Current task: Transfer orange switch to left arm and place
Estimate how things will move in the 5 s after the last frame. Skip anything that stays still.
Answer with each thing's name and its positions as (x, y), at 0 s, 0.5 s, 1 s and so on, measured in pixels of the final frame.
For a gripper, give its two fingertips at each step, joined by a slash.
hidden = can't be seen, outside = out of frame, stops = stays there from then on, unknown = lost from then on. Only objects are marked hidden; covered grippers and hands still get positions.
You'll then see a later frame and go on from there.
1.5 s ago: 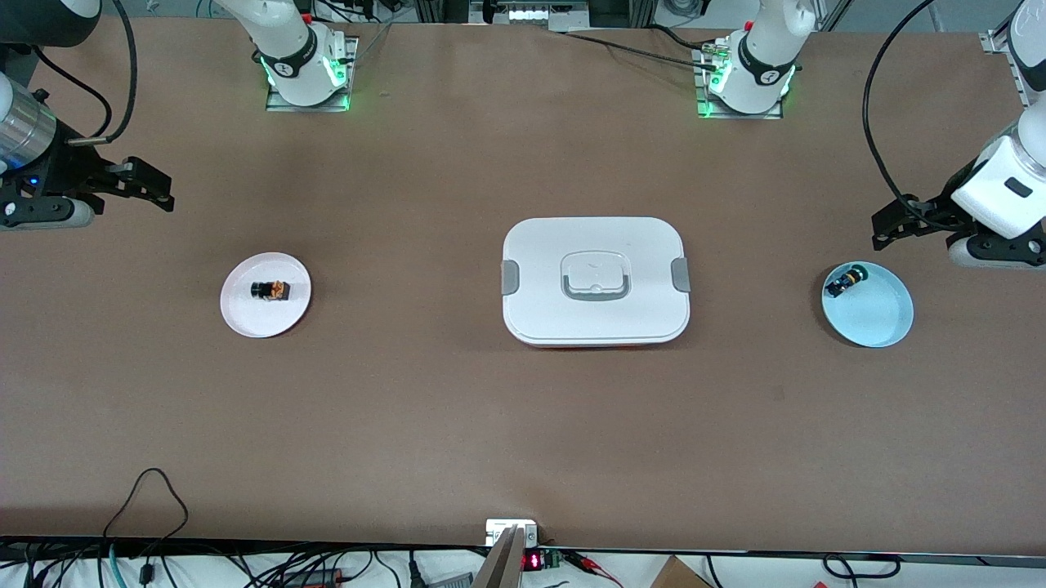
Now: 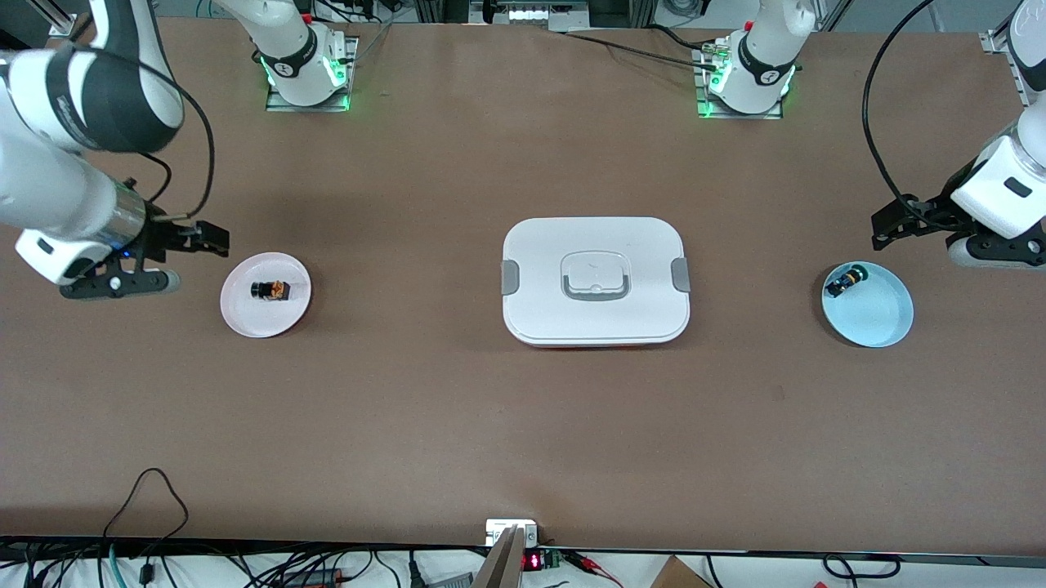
robot's right gripper: (164, 255)/(222, 250) (188, 278)/(241, 273) (195, 288)/(247, 284) (199, 292)/(250, 287) (209, 302)/(259, 297) (225, 297)/(270, 294) (233, 294)/(276, 293) (242, 296)/(284, 295) (248, 291)/(290, 290) (255, 292)/(286, 291) (262, 301)/(294, 299)

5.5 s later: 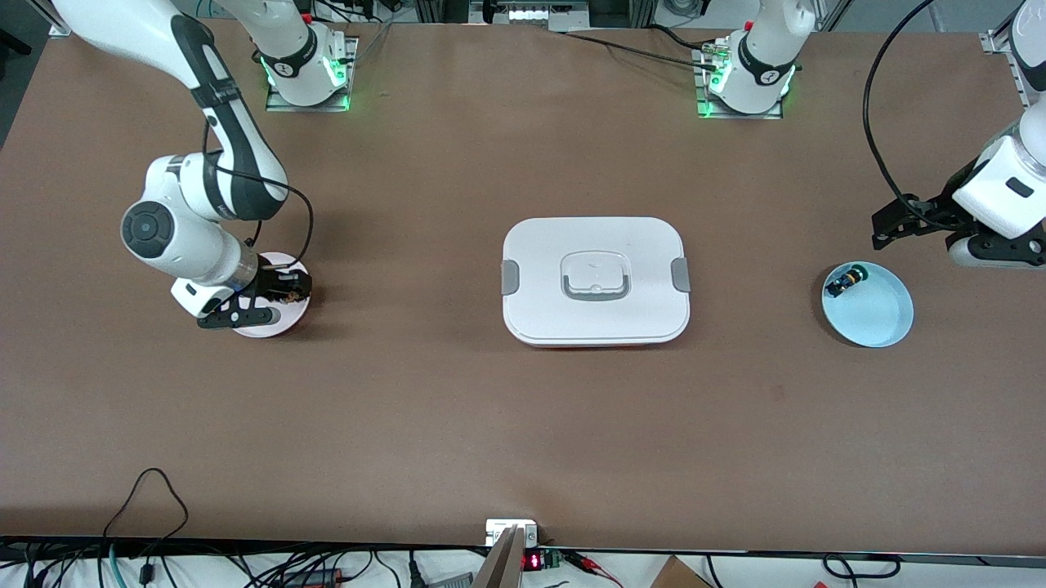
orange and black switch: (286, 286) (288, 286) (293, 289) (333, 269) (381, 253) (456, 223) (516, 206) (548, 194) (565, 187) stops
robot's left gripper: (876, 244)/(943, 247) (878, 242)/(945, 245) (880, 242)/(946, 244) (880, 242)/(946, 244) (876, 239)/(941, 242) (862, 229)/(915, 232) (778, 158)/(807, 174) (697, 167)/(701, 184) (612, 180)/(618, 197) (580, 173)/(590, 189) (556, 165)/(563, 176)
robot's right gripper: (272, 294)/(305, 292) (265, 296)/(299, 289) (278, 299)/(313, 281) (319, 289)/(351, 257) (374, 276)/(396, 234) (456, 246)/(464, 200) (537, 221)/(538, 173) (566, 212)/(566, 162) (576, 210)/(576, 161) stops

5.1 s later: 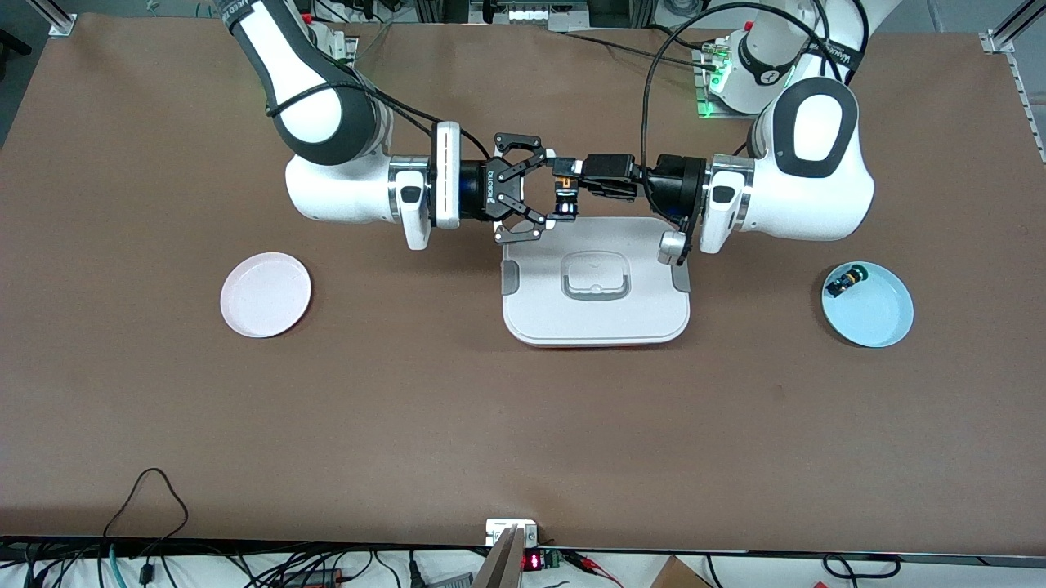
orange and black switch: (565, 189) (565, 191) (570, 193) (580, 199) (645, 220) (726, 253) (799, 283) (868, 309) stops
robot's left gripper: (555, 167)/(561, 176) (555, 169)/(560, 177) (558, 171)/(562, 180) (568, 178)/(574, 187) (630, 197)/(640, 208) (718, 232)/(735, 244) (815, 260)/(832, 278) (888, 294)/(898, 315) (889, 309)/(895, 329) (880, 308)/(884, 327) (885, 297)/(891, 329)
robot's right gripper: (575, 214)/(575, 165) (575, 216)/(575, 166) (570, 222)/(571, 157) (569, 223)/(570, 157) (539, 239)/(543, 173) (465, 250)/(465, 186) (382, 237)/(381, 176) (337, 219)/(357, 173) (271, 209)/(316, 199) (170, 216)/(230, 220) (120, 233)/(181, 240)

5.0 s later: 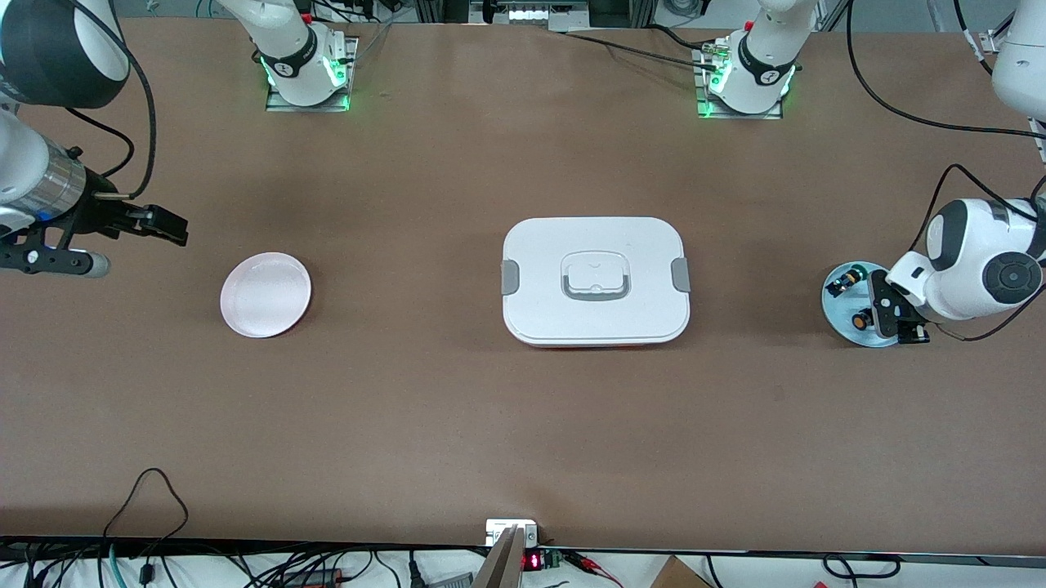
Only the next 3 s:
robot's left gripper: (885, 297)/(891, 329) (893, 285)/(899, 330) (895, 252)/(917, 301) (856, 220)/(904, 258) (847, 210)/(910, 225) (848, 212)/(911, 215) (842, 205)/(906, 209)

